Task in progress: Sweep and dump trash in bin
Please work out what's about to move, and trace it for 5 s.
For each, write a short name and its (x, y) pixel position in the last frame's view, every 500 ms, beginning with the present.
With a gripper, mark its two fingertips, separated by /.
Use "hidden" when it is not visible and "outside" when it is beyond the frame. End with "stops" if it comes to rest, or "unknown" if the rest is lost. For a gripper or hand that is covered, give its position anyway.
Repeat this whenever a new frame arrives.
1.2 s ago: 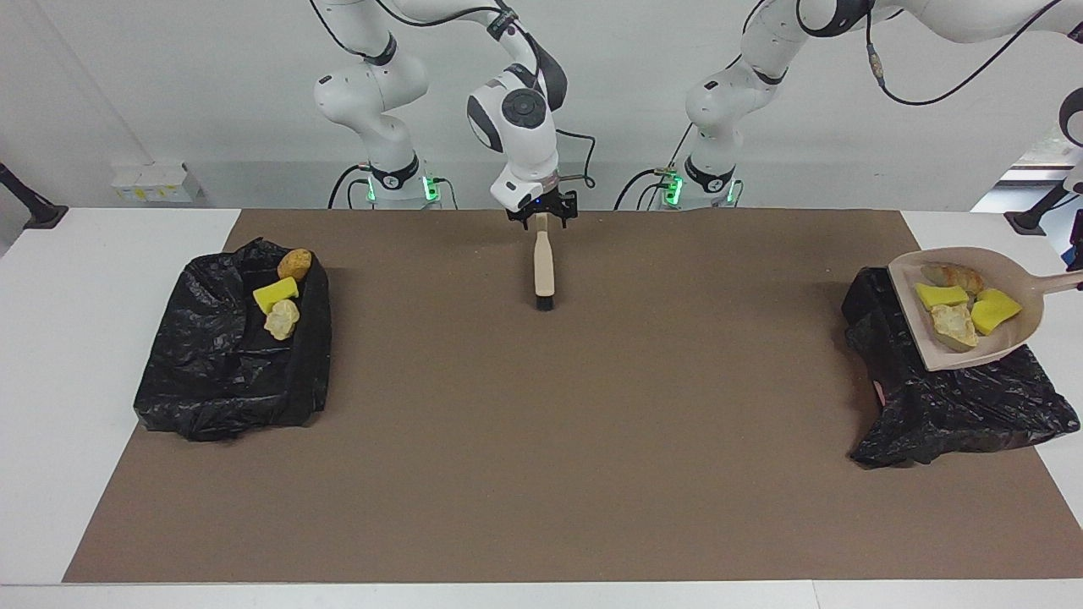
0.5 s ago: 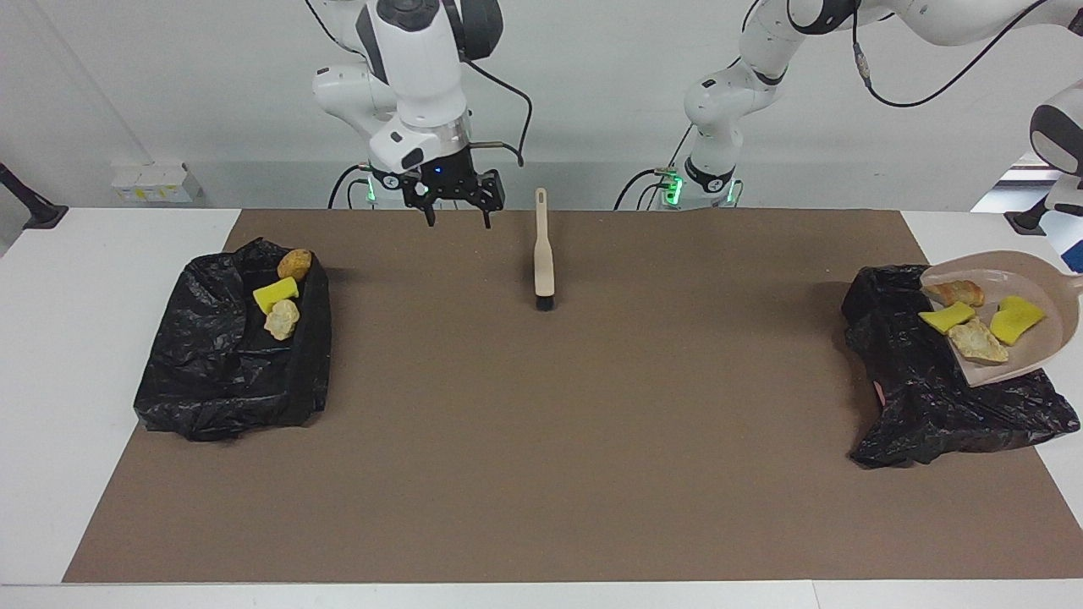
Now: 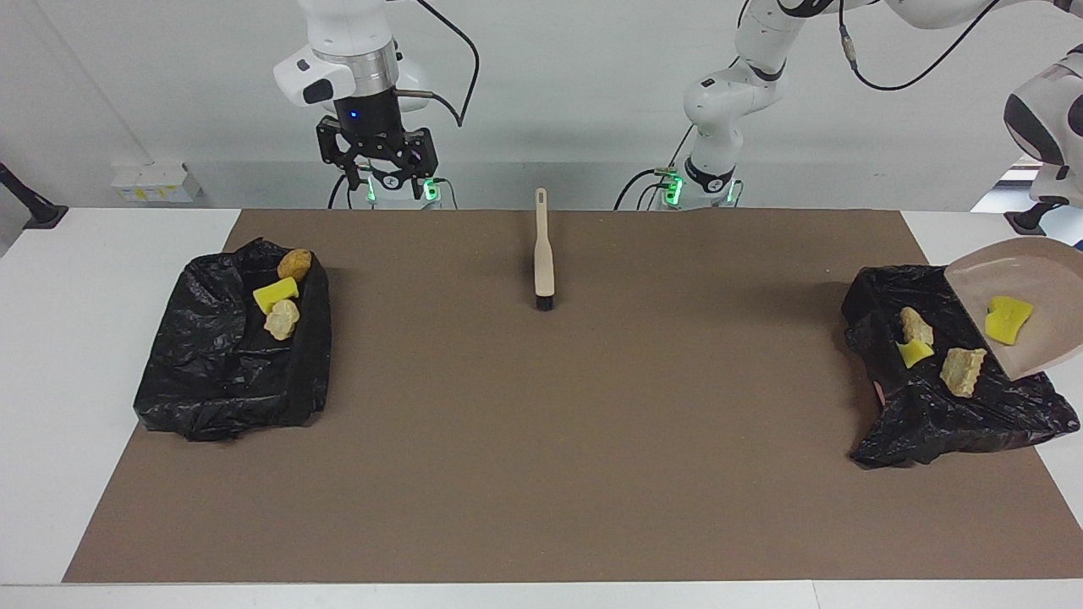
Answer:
beige dustpan: (1025, 304) (1023, 293) (998, 284) (917, 294) (832, 317) (752, 333) (679, 342) (615, 367) (575, 392) (562, 401) (562, 401)
large yellow sponge piece: (1007, 318) (993, 320) (956, 325) hidden (956, 325) stops
pale yellow foam chunk: (961, 370) (984, 374) stops
robot's left gripper: outside outside outside (966, 213)/(985, 223) (858, 238)/(877, 244) (784, 248)/(802, 253) (686, 256)/(704, 260) (608, 294)/(625, 296) (556, 328)/(572, 329) (553, 332)/(598, 331) (629, 354)/(680, 350)
robot's right gripper: (358, 188)/(416, 197) (326, 190)/(385, 202) (312, 195)/(369, 209) (304, 199)/(362, 212) stops

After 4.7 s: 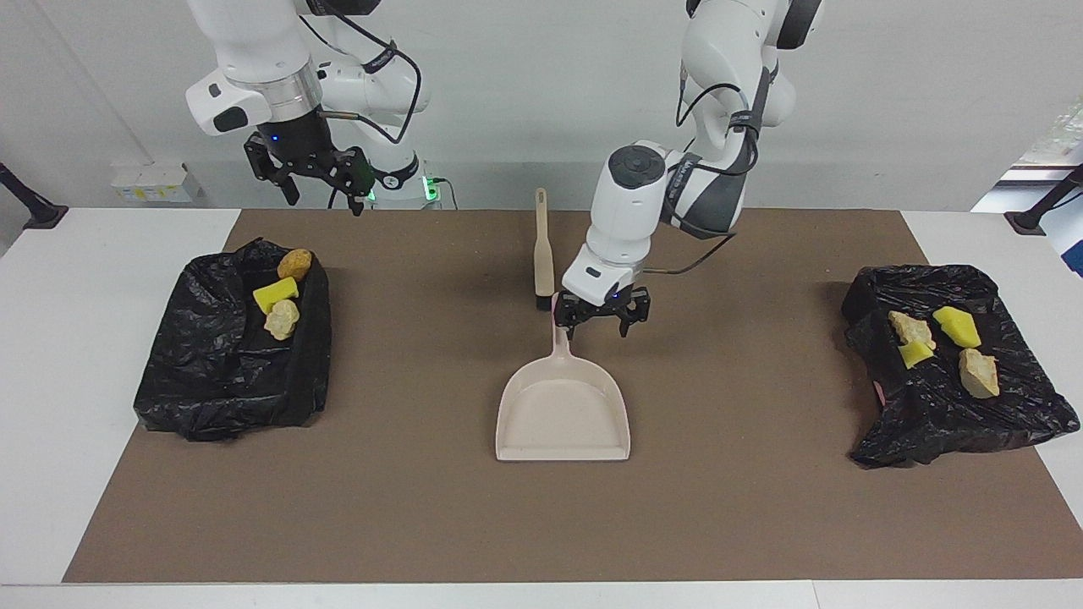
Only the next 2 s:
robot's left gripper: (569, 337)/(618, 334) (664, 360)/(716, 357) (760, 338)/(817, 340) (800, 295)/(857, 294) (812, 240)/(870, 239)

